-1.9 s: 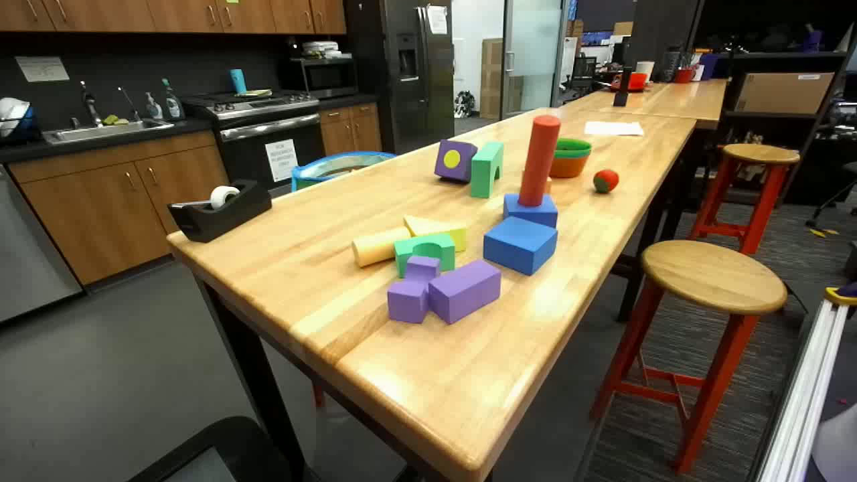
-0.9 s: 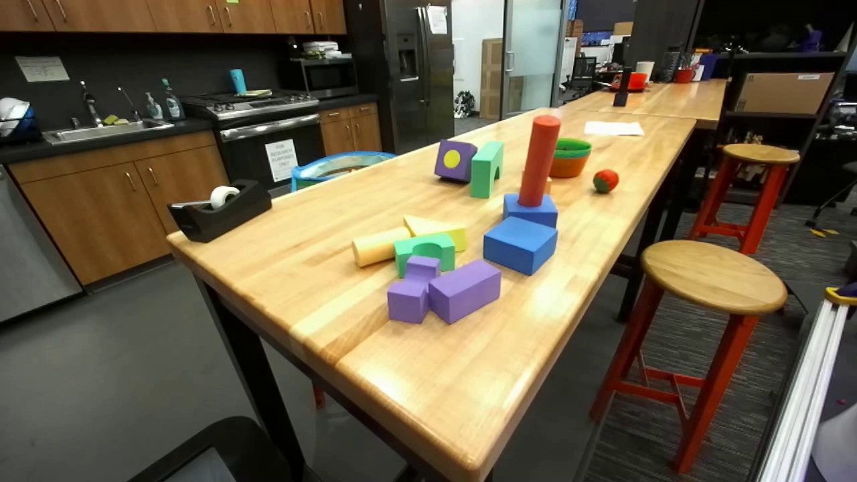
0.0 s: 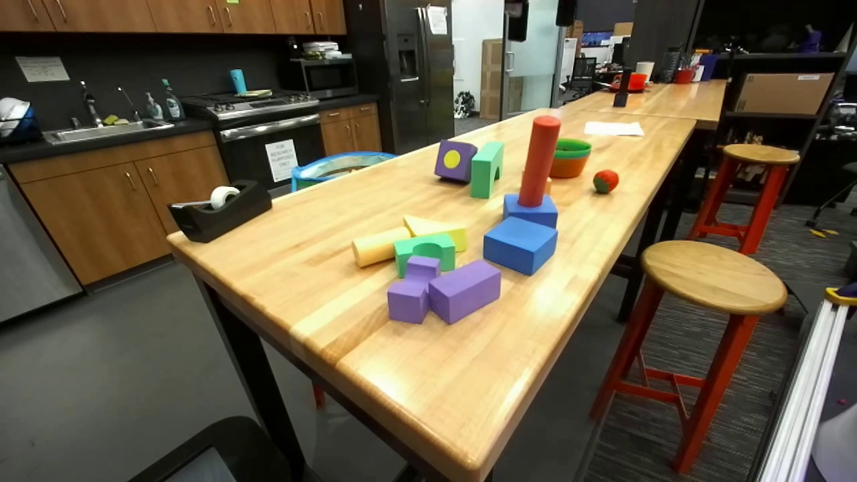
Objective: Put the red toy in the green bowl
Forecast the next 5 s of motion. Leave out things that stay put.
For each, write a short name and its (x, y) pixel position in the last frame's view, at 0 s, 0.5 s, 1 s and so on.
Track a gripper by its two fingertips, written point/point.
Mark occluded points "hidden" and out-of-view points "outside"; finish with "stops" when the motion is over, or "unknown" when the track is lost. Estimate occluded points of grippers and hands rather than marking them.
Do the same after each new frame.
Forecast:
gripper: (561, 29)/(518, 43) (576, 56)/(520, 67) (602, 79)/(542, 81) (634, 124)/(576, 120) (651, 147)/(595, 138) (650, 150)/(593, 142) (649, 150)/(592, 144) (648, 164)/(596, 156) (637, 175)/(591, 164) (633, 178)/(589, 166) (631, 181)/(588, 169)

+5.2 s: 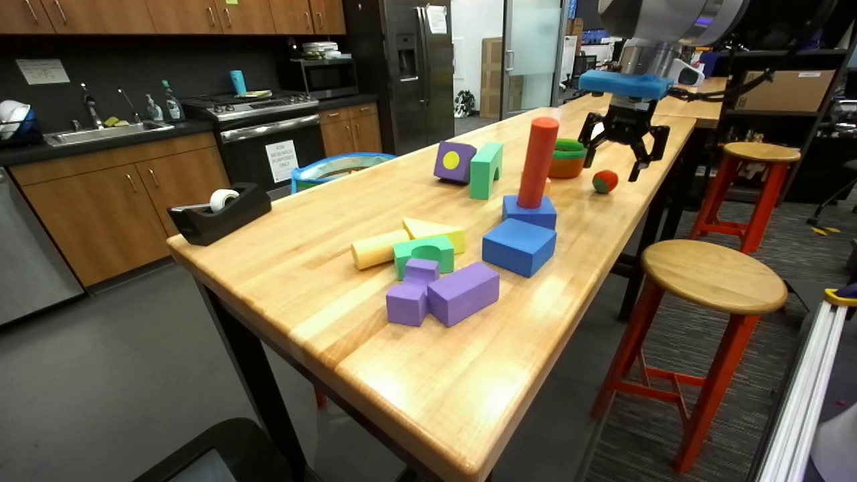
red toy strawberry: (605, 181) (605, 181) (605, 181) (600, 179) (601, 178) (601, 178) (601, 173) (600, 160) (603, 133) (593, 104) (580, 88)
gripper: (629, 183)/(588, 170) (625, 189)/(585, 176) (623, 189)/(584, 177) (613, 187)/(587, 178) (610, 187)/(589, 180) (610, 187)/(589, 180) (609, 184)/(588, 177) (605, 170)/(585, 163) (614, 147)/(591, 138) (600, 114)/(578, 103) (582, 98)/(560, 87)

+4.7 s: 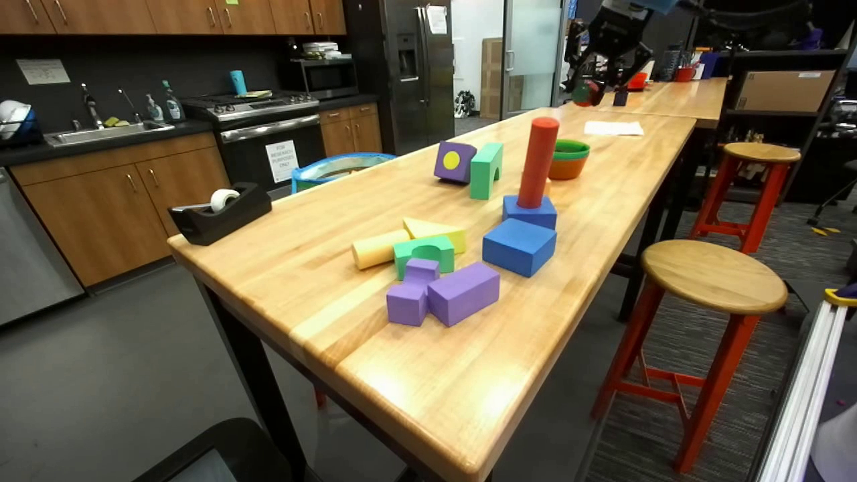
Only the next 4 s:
red toy strawberry: (587, 94) (576, 85) (574, 108) (572, 134) (570, 153) stops
gripper: (593, 106)/(570, 95) (582, 95)/(561, 84) (582, 107)/(562, 97) (580, 131)/(558, 122) (589, 136)/(554, 123) (615, 116)/(574, 101) (699, 116)/(640, 104) (745, 162)/(687, 155) (747, 174)/(689, 168)

